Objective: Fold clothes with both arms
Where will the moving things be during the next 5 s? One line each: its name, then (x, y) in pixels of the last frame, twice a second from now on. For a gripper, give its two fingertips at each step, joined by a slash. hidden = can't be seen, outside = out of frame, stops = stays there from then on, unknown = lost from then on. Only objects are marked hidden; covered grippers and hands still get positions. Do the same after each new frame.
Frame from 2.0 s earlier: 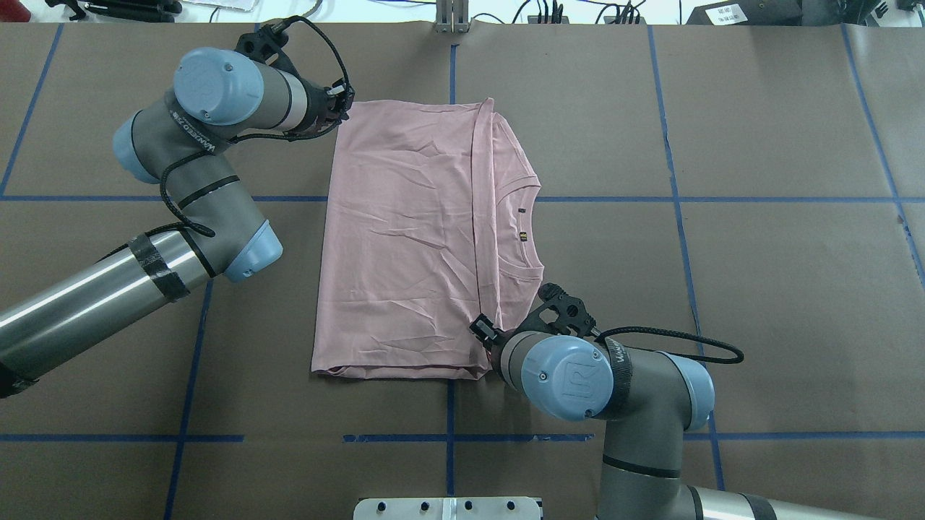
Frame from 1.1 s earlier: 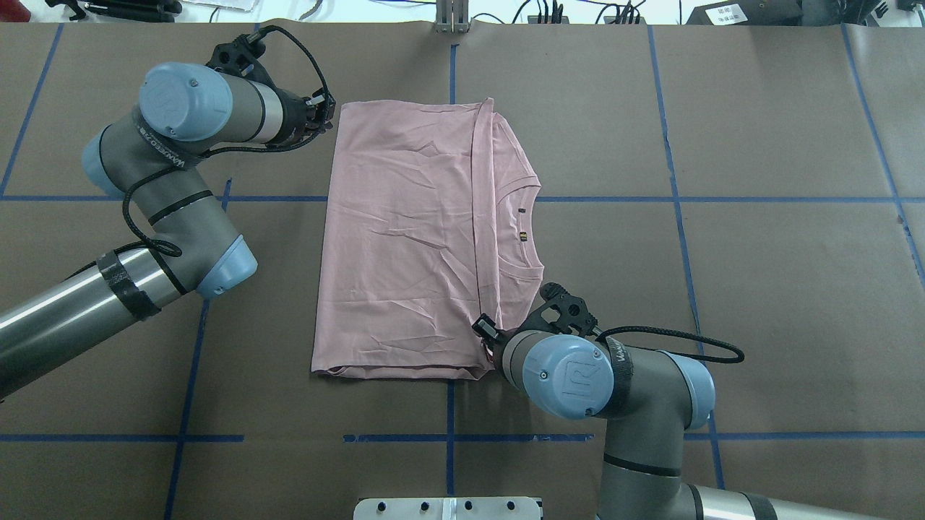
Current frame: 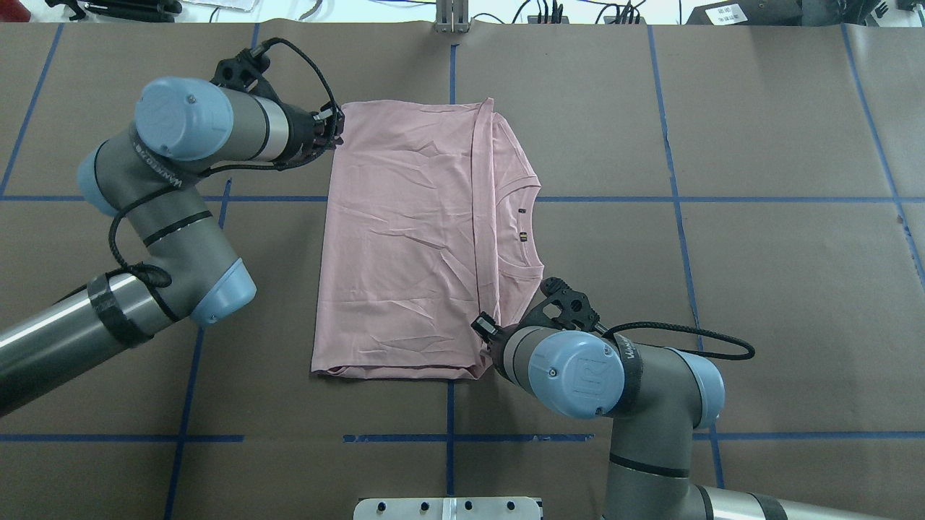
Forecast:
robot's left gripper: (337, 159)/(343, 154) (325, 287)/(345, 271) (311, 345)/(336, 327) (313, 369)/(337, 351) (314, 375)/(338, 357) (309, 376)/(332, 358) (311, 373)/(326, 361) (312, 374)/(325, 364) (312, 376)/(326, 365) (317, 373)/(321, 369) (322, 371)/(323, 370)

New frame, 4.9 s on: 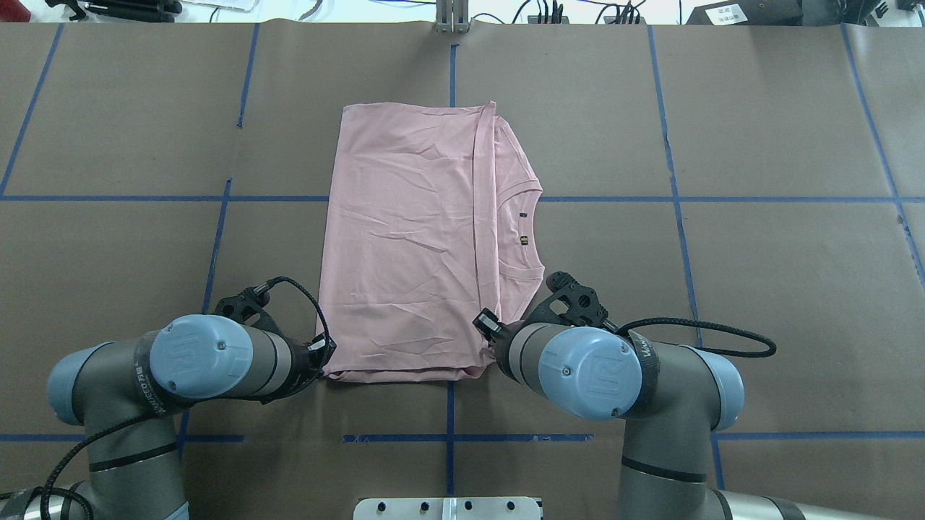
pink shirt: (425, 243) (430, 253) (448, 303) (449, 268) (454, 246) (454, 246) (450, 242) stops
robot's left gripper: (321, 371)/(322, 370) (316, 380)/(317, 380) (327, 398)/(328, 397) (344, 262)/(345, 261) (339, 204)/(340, 204) (339, 199)/(340, 198) (323, 156)/(334, 149) (278, 160)/(322, 141) (108, 140)/(159, 148) outside outside
robot's right gripper: (495, 340)/(495, 341) (509, 357)/(510, 358) (538, 372)/(539, 373) (520, 241)/(521, 242) (520, 193)/(521, 194) (514, 184)/(515, 185) (518, 141)/(535, 153) (557, 108)/(600, 133) (698, 101)/(744, 120) (867, 144)/(915, 141) outside

